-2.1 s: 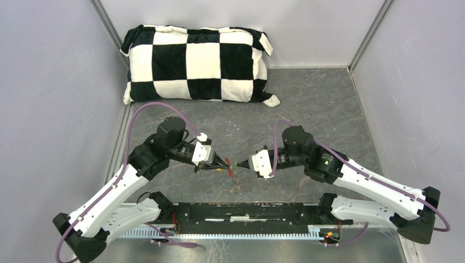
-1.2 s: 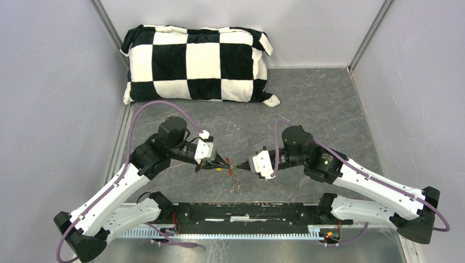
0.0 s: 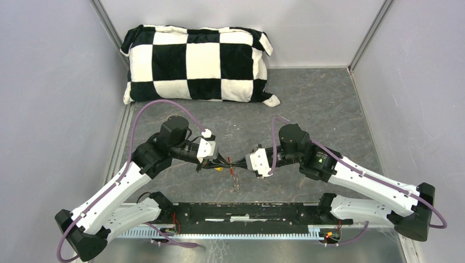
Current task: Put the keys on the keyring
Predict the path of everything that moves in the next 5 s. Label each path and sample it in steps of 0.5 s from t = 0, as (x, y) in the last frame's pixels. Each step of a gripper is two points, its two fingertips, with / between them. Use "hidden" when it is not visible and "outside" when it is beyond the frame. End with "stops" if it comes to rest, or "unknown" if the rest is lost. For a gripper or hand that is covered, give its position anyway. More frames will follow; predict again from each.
robot's right gripper: (232, 165)/(232, 165) (230, 164)/(230, 164) (230, 162)/(230, 162) (232, 159)/(232, 159) (237, 163)/(237, 163) (243, 164)/(243, 164) (243, 164)/(243, 164) (242, 166)/(242, 166) stops

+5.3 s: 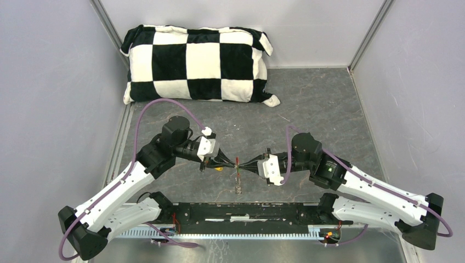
key with green tag: (239, 166) (239, 166) (238, 166) (237, 166) (237, 168) (236, 169) (236, 170) (238, 171) (242, 165) (246, 160) (244, 155)
robot's left gripper: (235, 166)/(235, 166) (235, 167)/(235, 167) (235, 168)/(235, 168) (234, 169)/(234, 169) (235, 168)/(235, 168) (235, 171)/(235, 171) (234, 172)/(234, 172) (234, 170)/(234, 170) (239, 161)/(239, 161) (239, 157)/(239, 157) (237, 152)/(237, 152)
robot's right gripper: (239, 167)/(239, 167) (237, 166)/(237, 166) (235, 165)/(235, 165) (233, 164)/(233, 164) (233, 165)/(233, 163) (232, 169)/(231, 165) (231, 170)/(230, 165) (233, 169)/(232, 163) (237, 159)/(235, 153) (237, 155)/(235, 148) (237, 155)/(235, 148)

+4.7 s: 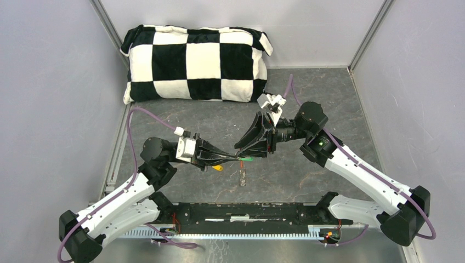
metal keyring holder with red grip: (242, 169) (241, 169) (241, 169) (241, 165) (237, 163) (239, 160) (240, 151) stops
key with green tag: (246, 158) (242, 154) (239, 151) (234, 146) (235, 142) (235, 142) (235, 136) stops
robot's left gripper: (238, 156)/(238, 156) (237, 152)/(237, 152) (236, 152)/(236, 152) (235, 153)/(235, 153) (235, 153)/(235, 153) (235, 149)/(235, 149) (237, 141)/(237, 141) (237, 139)/(237, 139) (237, 139)/(237, 139) (237, 140)/(237, 140) (238, 144)/(238, 144)
robot's right gripper: (237, 154)/(235, 147) (237, 154)/(234, 148) (236, 150)/(233, 142) (240, 146)/(237, 138) (240, 144)/(237, 133) (245, 138)/(244, 123) (243, 145)/(241, 129) (241, 145)/(241, 133) (238, 141)/(238, 136) (237, 138)/(237, 138) (238, 140)/(238, 140)

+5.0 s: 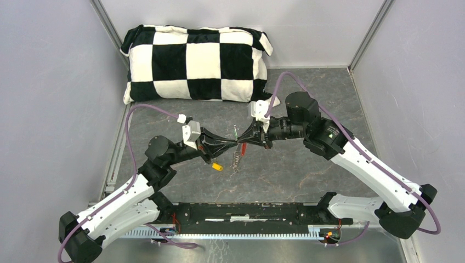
metal keyring holder with red grip: (239, 153) (242, 160) (244, 167) (246, 173) (251, 166) (249, 164) (243, 165) (242, 168) (243, 171) (243, 169) (242, 162)
key with green tag: (236, 134) (236, 144) (237, 154) (237, 163) (235, 160) (234, 157) (234, 158) (234, 161) (235, 162) (235, 159) (235, 155)
robot's left gripper: (237, 142)/(237, 142) (230, 151)/(231, 165) (234, 148)/(234, 167) (237, 161)/(237, 161) (234, 157)/(234, 157) (234, 158)/(234, 158) (231, 153)/(231, 161) (241, 152)/(237, 170) (237, 162)/(237, 163) (235, 160)/(235, 160) (234, 153)/(231, 166)
robot's right gripper: (238, 139)/(238, 139) (241, 147)/(241, 147) (240, 158)/(240, 158) (238, 160)/(238, 160) (239, 156)/(239, 156) (240, 156)/(240, 156) (242, 155)/(242, 155) (240, 160)/(240, 160) (240, 160)/(240, 160) (239, 158)/(239, 158) (241, 154)/(241, 154)

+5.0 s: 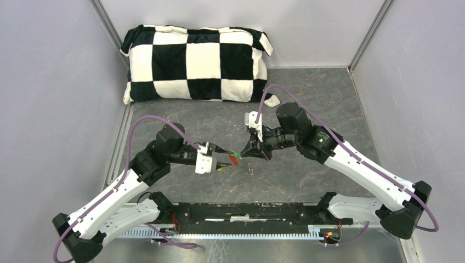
key with green tag: (235, 155) (237, 148) (236, 147) (239, 146) (243, 145) (241, 147) (239, 150) (239, 150) (238, 149) stops
robot's left gripper: (233, 154)/(232, 163) (239, 157)/(239, 160) (240, 151)/(241, 159) (240, 147)/(241, 152) (241, 151)/(241, 151) (241, 154)/(241, 154) stops
robot's right gripper: (241, 154)/(241, 154) (243, 148)/(243, 148) (243, 147)/(243, 147) (242, 147)/(242, 147) (242, 148)/(242, 148) (242, 150)/(242, 149) (243, 157)/(243, 148) (250, 153)/(250, 143) (247, 157)/(246, 149) (243, 156)/(243, 153) (242, 153)/(242, 152)

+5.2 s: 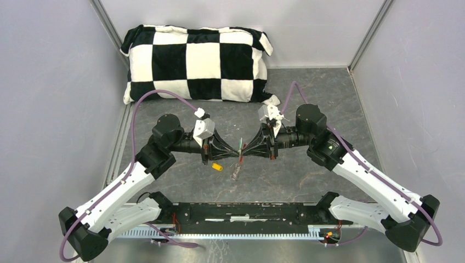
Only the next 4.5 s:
metal keyring holder with red grip: (239, 164) (243, 168) (242, 175) (241, 177) (243, 178) (244, 173) (237, 171) (233, 173) (234, 168) (237, 160)
key with green tag: (241, 145) (242, 150) (241, 159) (238, 164) (237, 165) (236, 162) (233, 160) (229, 162) (231, 160) (233, 150)
robot's left gripper: (239, 154)/(239, 154) (231, 145)/(230, 163) (238, 145)/(232, 167) (242, 161)/(237, 170) (239, 164)/(239, 164) (236, 159)/(236, 159) (229, 157)/(229, 157) (229, 159)/(229, 159) (231, 158)/(231, 158) (233, 148)/(233, 148)
robot's right gripper: (241, 152)/(241, 152) (245, 156)/(245, 156) (242, 165)/(242, 165) (241, 166)/(241, 166) (241, 167)/(241, 167) (241, 162)/(241, 162) (246, 159)/(246, 159) (246, 163)/(246, 156) (241, 172)/(245, 150) (232, 167)/(246, 148)

